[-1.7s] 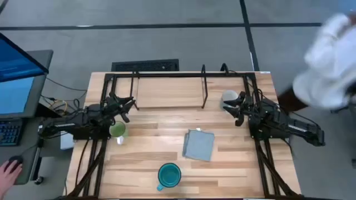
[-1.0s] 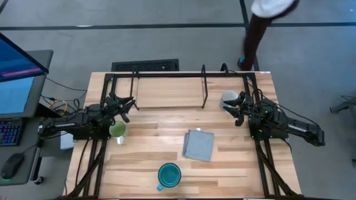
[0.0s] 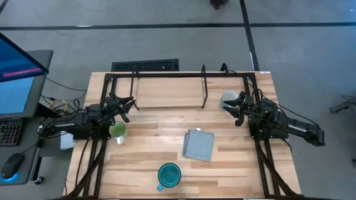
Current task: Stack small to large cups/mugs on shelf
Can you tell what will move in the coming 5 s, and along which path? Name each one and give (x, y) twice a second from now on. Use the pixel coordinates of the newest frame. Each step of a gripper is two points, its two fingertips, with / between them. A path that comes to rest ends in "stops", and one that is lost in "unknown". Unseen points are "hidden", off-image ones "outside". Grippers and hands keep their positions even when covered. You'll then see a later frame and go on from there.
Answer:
robot's right gripper: (223, 107)/(224, 101) (223, 107)/(224, 101) (223, 107)/(224, 101) (223, 107)/(224, 101) (224, 102)/(226, 97) (236, 91)/(236, 86) (236, 85)/(238, 78) (227, 79)/(229, 73) (213, 78)/(215, 71) (206, 80)/(208, 73) (205, 83)/(206, 76)

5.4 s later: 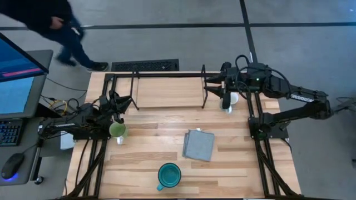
robot's left gripper: (131, 96)/(132, 99) (131, 96)/(132, 99) (133, 98)/(134, 101) (135, 100)/(135, 103) (136, 102)/(137, 105) stops
robot's right gripper: (204, 88)/(205, 80) (204, 93)/(205, 87) (217, 109)/(221, 106) (225, 111)/(231, 109) (232, 107)/(238, 105) (231, 104)/(235, 104) (229, 111)/(233, 110) (228, 111)/(232, 111) (226, 112)/(234, 110) stops

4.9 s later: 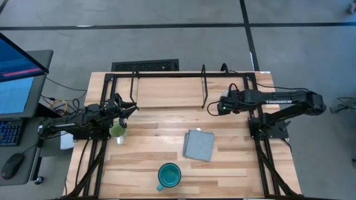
grey-blue mug with white interior: (229, 101) (229, 101) hidden hidden hidden hidden hidden hidden hidden hidden (217, 111)
robot's right gripper: (226, 109)/(235, 108) (224, 111)/(233, 109) (223, 110)/(232, 109) (224, 110)/(232, 109) (224, 110)/(229, 110) (226, 110)/(228, 110) (226, 110)/(228, 110) (226, 109)/(228, 108) (226, 107)/(229, 106) (228, 104)/(230, 103) (226, 112)/(228, 112)

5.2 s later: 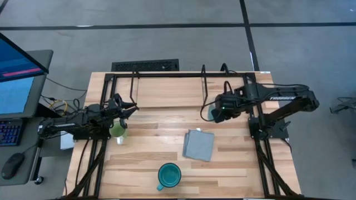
grey-blue mug with white interior: (217, 111) (200, 116) (191, 103) (182, 90) hidden hidden hidden hidden hidden hidden hidden
robot's right gripper: (223, 117)/(226, 116) (209, 124)/(210, 123) (188, 117)/(190, 116) (188, 97)/(190, 96) (192, 96)/(195, 95) (194, 93)/(196, 93) (195, 93)/(197, 92) (195, 92)/(197, 92) (192, 94)/(194, 94) stops

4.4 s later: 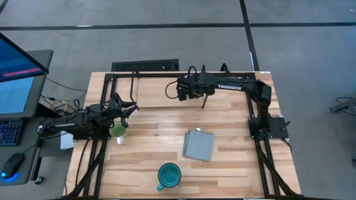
robot's right gripper: (192, 95)/(194, 94) (193, 96)/(195, 96) (193, 96)/(195, 96) (189, 96)/(194, 96) (188, 97)/(195, 96) (187, 99)/(195, 98) (191, 106)/(199, 104) (179, 115)/(185, 111) (172, 104)/(175, 94) (191, 123)/(190, 113) (196, 119)/(195, 110)

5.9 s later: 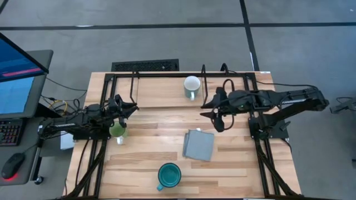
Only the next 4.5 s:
robot's left gripper: (137, 104)/(138, 106) (136, 102)/(137, 105) (136, 101)/(137, 104) (136, 101)/(137, 104) (136, 101)/(137, 104) (133, 97)/(134, 100) (131, 96)/(133, 100) (132, 97)/(133, 103) (131, 94)/(133, 102) (131, 94)/(134, 104)
robot's right gripper: (200, 114)/(201, 107) (208, 110)/(210, 104) (213, 109)/(215, 104) (215, 108)/(217, 105) (216, 108)/(218, 104) (216, 108)/(218, 105) (216, 108)/(218, 105) (217, 105)/(219, 102) (218, 104)/(220, 101) (219, 102)/(221, 99)

